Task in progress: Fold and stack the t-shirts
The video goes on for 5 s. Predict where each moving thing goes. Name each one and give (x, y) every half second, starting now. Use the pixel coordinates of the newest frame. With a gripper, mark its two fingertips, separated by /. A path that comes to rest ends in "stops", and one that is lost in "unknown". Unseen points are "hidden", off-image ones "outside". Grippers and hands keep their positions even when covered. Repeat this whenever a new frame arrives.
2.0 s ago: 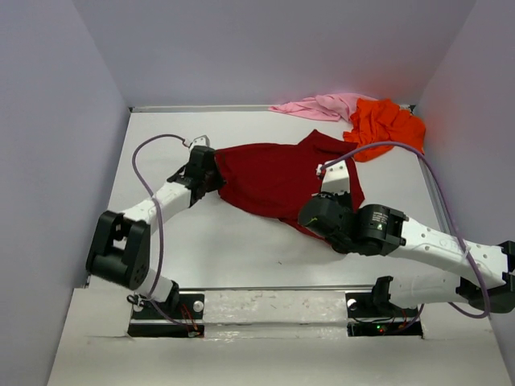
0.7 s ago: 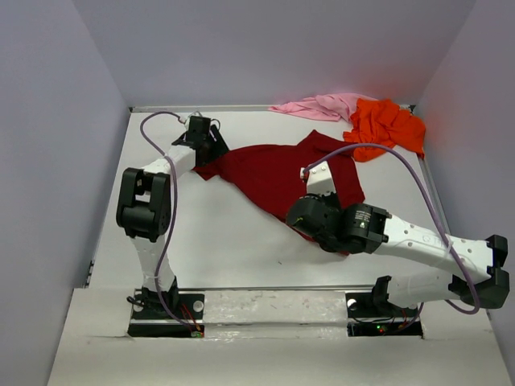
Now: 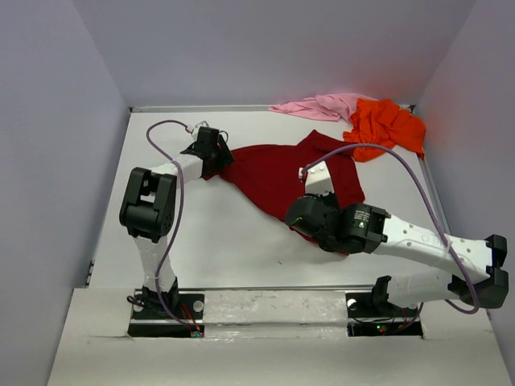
robot's left gripper: (214, 168)/(231, 160) (216, 162)/(232, 154) (221, 150)/(237, 143) (240, 141)/(257, 135) (258, 131)/(275, 124) (248, 138)/(265, 132) (239, 146)/(256, 140) (228, 152)/(245, 146) (228, 152)/(245, 146) (233, 148)/(248, 142) (240, 148)/(245, 146)
robot's right gripper: (319, 201)/(319, 201) (321, 202)/(321, 202) (322, 206)/(322, 206) (323, 210)/(323, 210) (323, 210)/(323, 210) (323, 213)/(323, 213) (323, 215)/(323, 215) (328, 219)/(328, 219) stops

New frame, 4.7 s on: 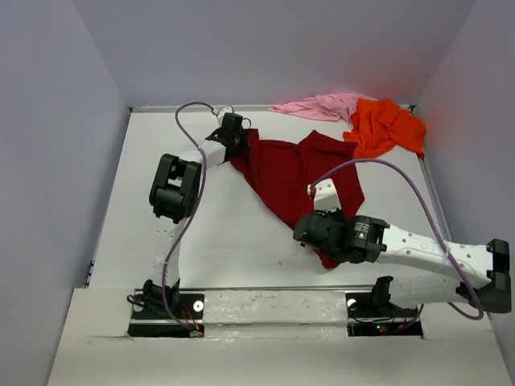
dark red t-shirt: (301, 183) (301, 183) (300, 183) (299, 183) (295, 185) (291, 186) stops
robot's left gripper: (238, 148)/(247, 145) (238, 149)/(247, 146) (236, 150)/(245, 147) (229, 153)/(242, 148) (220, 159)/(235, 153) (209, 168)/(226, 160) (207, 177)/(223, 168) (202, 173)/(218, 164) (205, 170)/(218, 163) (213, 170)/(221, 166) (216, 164)/(220, 162)

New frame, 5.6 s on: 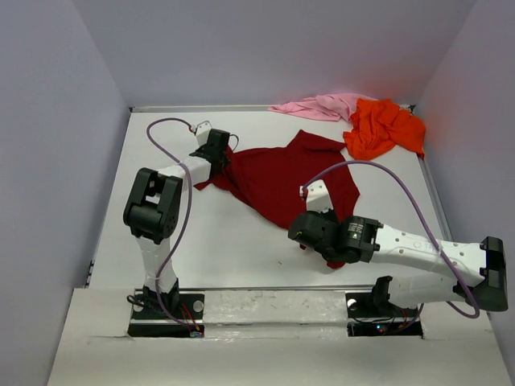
dark red t-shirt: (290, 187) (278, 180) (270, 174) (270, 170) (266, 180) (263, 190) (265, 186) (285, 179) (281, 202) (263, 174) (267, 156)
robot's left gripper: (218, 163)/(218, 163) (193, 130)/(193, 130) (132, 123)/(132, 123) (98, 102)/(98, 102) (145, 59)/(145, 59) (168, 95)/(168, 95) (179, 110)/(179, 110) (183, 118)/(183, 118) (161, 126)/(161, 126) (166, 75)/(166, 75) (180, 84)/(180, 84)
robot's right gripper: (320, 222)/(320, 222) (329, 201)/(329, 201) (388, 153)/(388, 153) (485, 92)/(485, 92) (450, 33)/(450, 33) (330, 107)/(330, 107) (356, 110)/(356, 110) (368, 116)/(368, 116) (397, 120)/(397, 120) (355, 67)/(355, 67) (355, 67)/(355, 67)

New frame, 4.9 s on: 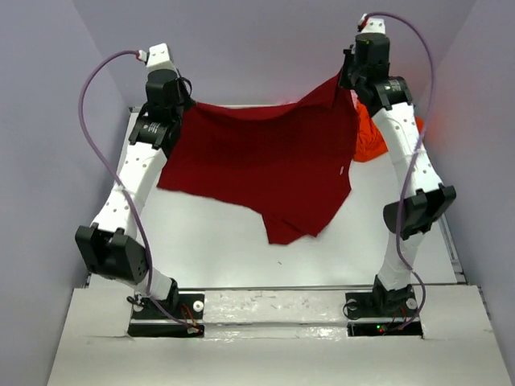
dark red t-shirt: (266, 158) (278, 147) (266, 184) (261, 189) (259, 193) (259, 196) (258, 199) stops
robot's left gripper: (182, 90)/(182, 90) (115, 107)/(115, 107) (157, 54)/(157, 54) (172, 115)/(172, 115) (181, 123)/(181, 123) (179, 134)/(179, 134) (173, 136)/(173, 136) (175, 160)/(175, 160) (161, 159)/(174, 151) (161, 122)/(176, 112) (173, 127)/(190, 120)
robot's right gripper: (349, 72)/(349, 72) (427, 111)/(427, 111) (393, 50)/(393, 50) (331, 101)/(331, 101) (328, 111)/(328, 111) (335, 137)/(335, 137) (339, 156)/(339, 156) (336, 181)/(336, 181) (331, 187)/(349, 188) (327, 157)/(345, 159) (313, 170)/(328, 171)

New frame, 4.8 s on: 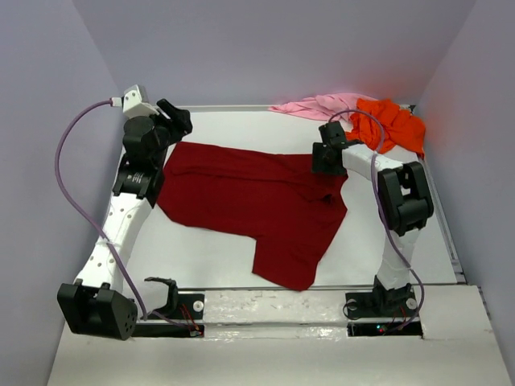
robot's left gripper: (170, 119)/(187, 111) (171, 129)/(188, 122) (164, 129)/(183, 120) (163, 130)/(181, 120) (184, 156)/(196, 146) (170, 150)/(182, 140) (172, 171)/(183, 164) (169, 175)/(176, 171) (172, 171)/(172, 171) (167, 158)/(167, 158) (161, 153)/(161, 153)
robot's right gripper: (316, 172)/(332, 173) (309, 163)/(324, 164) (316, 148)/(331, 150) (332, 139)/(347, 142) (314, 134)/(328, 136) (314, 147)/(327, 149) stops

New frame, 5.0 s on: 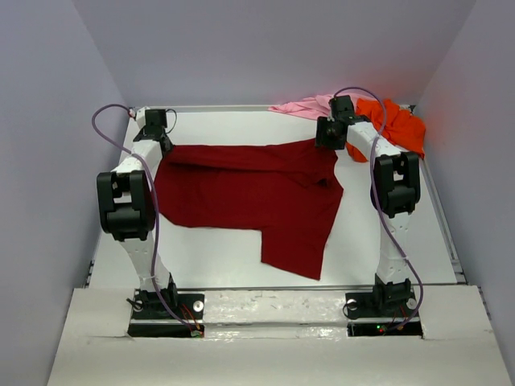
dark red t-shirt: (255, 195) (253, 195) (253, 195) (253, 195) (260, 191) (276, 175) stops
robot's left gripper: (162, 152)/(162, 152) (160, 175)/(160, 175) (147, 164)/(161, 153) (173, 137)/(191, 127) (174, 135)/(193, 126) (175, 139)/(193, 129) (175, 139)/(194, 130) (177, 144)/(195, 133) (181, 173)/(201, 164) (175, 192)/(195, 181) (179, 204)/(196, 193)
robot's right gripper: (316, 147)/(328, 148) (316, 148)/(328, 150) (314, 149)/(326, 151) (290, 156)/(301, 157) (293, 152)/(305, 154) (302, 134)/(313, 137) (306, 126)/(317, 129) (311, 183)/(324, 185) (290, 191)/(302, 192) (262, 172)/(274, 171) (263, 176)/(275, 175)

